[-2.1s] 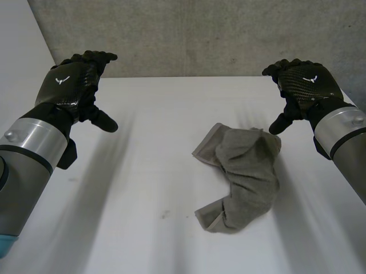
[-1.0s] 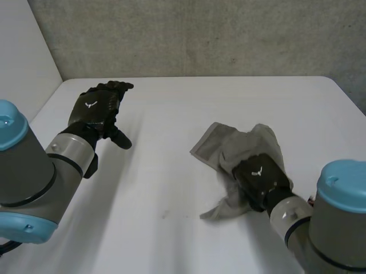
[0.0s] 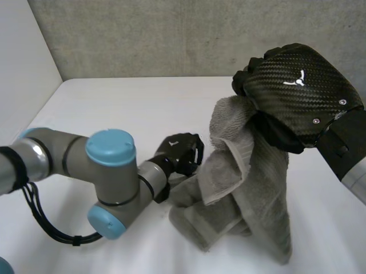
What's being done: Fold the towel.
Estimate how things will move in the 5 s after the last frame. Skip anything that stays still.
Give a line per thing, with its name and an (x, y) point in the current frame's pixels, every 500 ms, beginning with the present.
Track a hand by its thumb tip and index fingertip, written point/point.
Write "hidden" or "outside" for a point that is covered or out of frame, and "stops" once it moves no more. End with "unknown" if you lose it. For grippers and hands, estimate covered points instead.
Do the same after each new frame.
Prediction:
gray towel: (243, 183) (247, 186) (249, 186) (250, 164) (251, 143) (235, 139) (205, 158) (212, 165) (213, 163) (215, 162) (217, 153)
left robot hand: (193, 169)/(200, 162) (156, 162)/(166, 121) (181, 210)/(196, 172) (175, 173)/(187, 146) (169, 137)/(177, 120) (153, 134)/(159, 120) (127, 170)/(134, 150) (126, 177)/(140, 143) (129, 180)/(145, 144) (133, 184)/(149, 144) (144, 167)/(153, 148)
right robot hand: (257, 121)/(240, 94) (262, 122)/(247, 99) (263, 123)/(248, 100) (270, 104)/(256, 80) (277, 85)/(264, 60) (272, 100)/(259, 77) (260, 160)/(242, 136) (282, 189)/(262, 147) (275, 193)/(261, 163) (268, 196)/(260, 180) (303, 164)/(293, 146)

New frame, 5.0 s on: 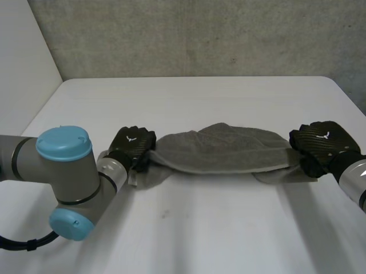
gray towel: (217, 153) (215, 144) (194, 121) (202, 136) (207, 145) (210, 141) (213, 135) (208, 106) (203, 85) (203, 146) (205, 149)
left robot hand: (144, 167)/(153, 148) (132, 139)/(142, 124) (113, 130)/(123, 113) (113, 164)/(123, 145) (109, 183)/(120, 163) (97, 172)/(110, 152) (88, 119)/(101, 97) (102, 84)/(111, 67) (96, 97)/(106, 77) (109, 169)/(120, 152) (111, 151)/(122, 136)
right robot hand: (303, 164)/(293, 146) (301, 153)/(290, 137) (291, 129)/(281, 115) (308, 146)/(299, 131) (323, 153)/(313, 136) (339, 135)/(326, 117) (340, 93)/(328, 77) (312, 85)/(305, 70) (307, 98)/(299, 81) (298, 157)/(288, 144) (295, 138)/(287, 125)

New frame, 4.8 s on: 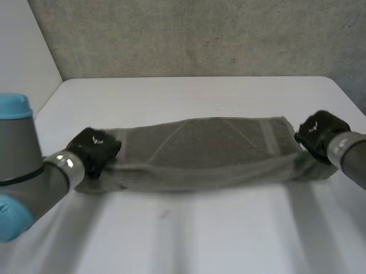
gray towel: (206, 156) (204, 140) (202, 143) (204, 143) (239, 151) (223, 148) (212, 153) (210, 153) (208, 152) (210, 153) (213, 153)
left robot hand: (106, 168)/(118, 153) (119, 126)/(128, 110) (109, 118)/(125, 78) (115, 148)/(132, 100) (118, 163)/(134, 112) (117, 164)/(134, 114) (133, 147)/(150, 93) (143, 154)/(159, 100) (135, 154)/(149, 99) (133, 152)/(146, 97) (136, 157)/(150, 103)
right robot hand: (307, 152)/(297, 140) (277, 118)/(271, 103) (292, 107)/(278, 69) (302, 141)/(292, 118) (357, 146)/(349, 130) (206, 123)/(192, 110) (224, 143)/(199, 100) (251, 145)/(241, 116) (204, 168)/(187, 142) (210, 162)/(194, 128) (253, 165)/(246, 133)

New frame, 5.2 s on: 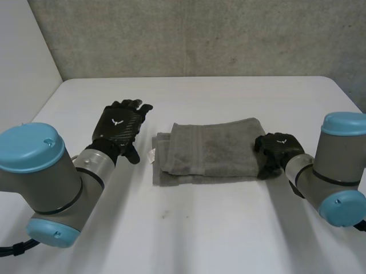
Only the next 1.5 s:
gray towel: (213, 153) (206, 156) (198, 155) (196, 157)
left robot hand: (137, 161)/(150, 107) (136, 163)/(150, 109) (140, 152)/(155, 97) (175, 147)/(186, 93)
right robot hand: (261, 176)/(257, 148) (238, 153)/(225, 127) (215, 149)/(199, 112) (232, 150)/(219, 104)

